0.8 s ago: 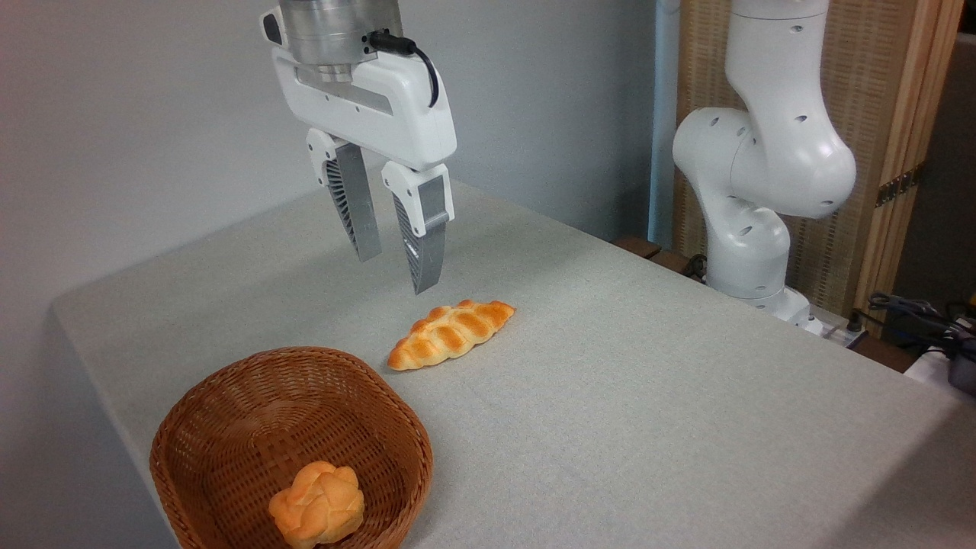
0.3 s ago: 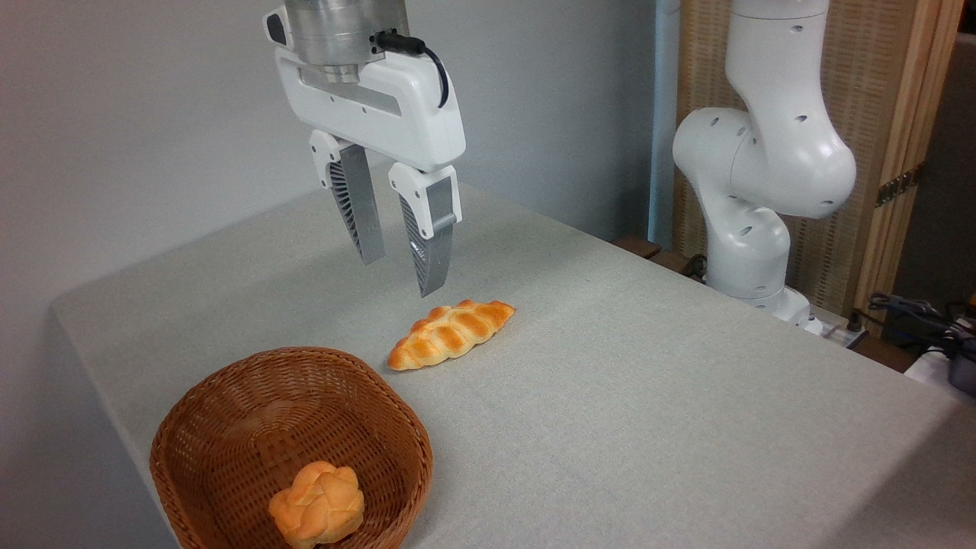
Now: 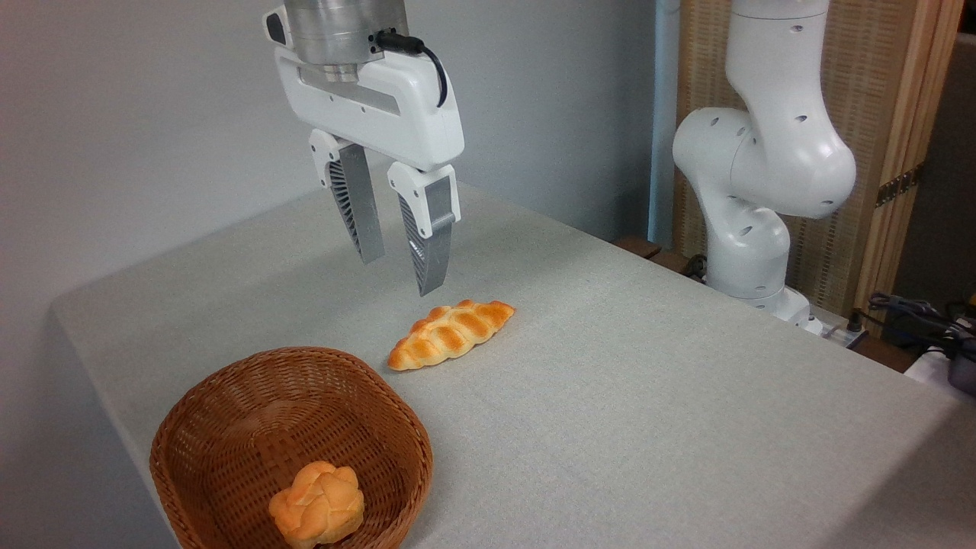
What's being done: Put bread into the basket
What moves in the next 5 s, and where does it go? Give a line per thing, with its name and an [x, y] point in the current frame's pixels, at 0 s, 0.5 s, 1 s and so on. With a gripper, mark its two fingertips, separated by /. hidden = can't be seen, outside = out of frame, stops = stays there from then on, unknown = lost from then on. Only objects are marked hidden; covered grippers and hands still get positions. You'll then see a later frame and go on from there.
long braided bread: [451, 332] [451, 332] [451, 332] [451, 332] [451, 332] [451, 332] [435, 327] [393, 314] [351, 300] [278, 386] [280, 409]
white gripper with gray fingers: [374, 259]/[432, 291] [375, 232]/[419, 265] [418, 259]/[451, 293] [422, 291]/[451, 324] [426, 318]/[451, 349] [431, 324]/[449, 348] [417, 321]/[432, 340] [376, 305]/[390, 322] [336, 288]/[348, 303] [264, 372]/[274, 391] [258, 391]/[272, 421]

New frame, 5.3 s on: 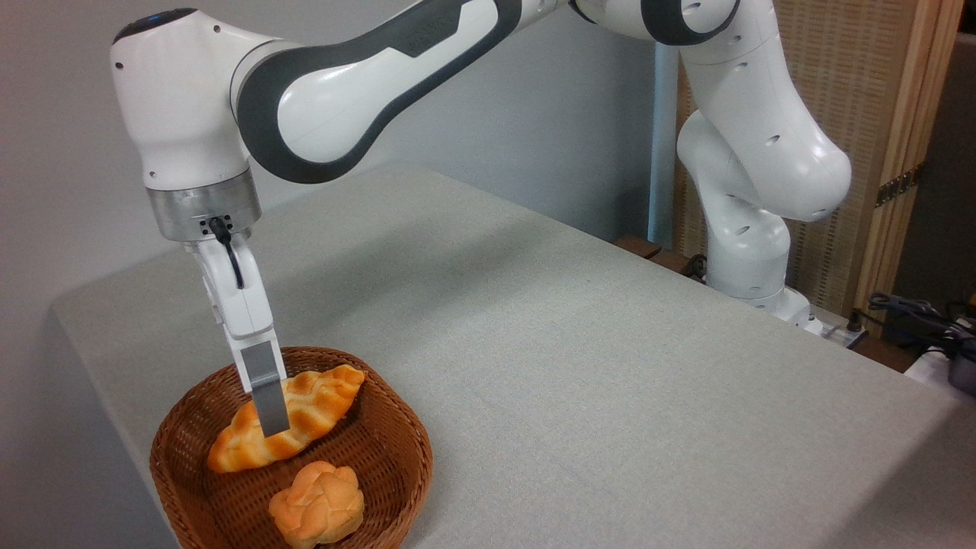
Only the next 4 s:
white gripper with gray fingers: [255, 387]/[276, 432] [238, 337]/[288, 378] [349, 264]/[400, 300] [360, 259]/[413, 296] [363, 257]/[416, 293] [366, 255]/[419, 290] [371, 256]/[425, 290] stops

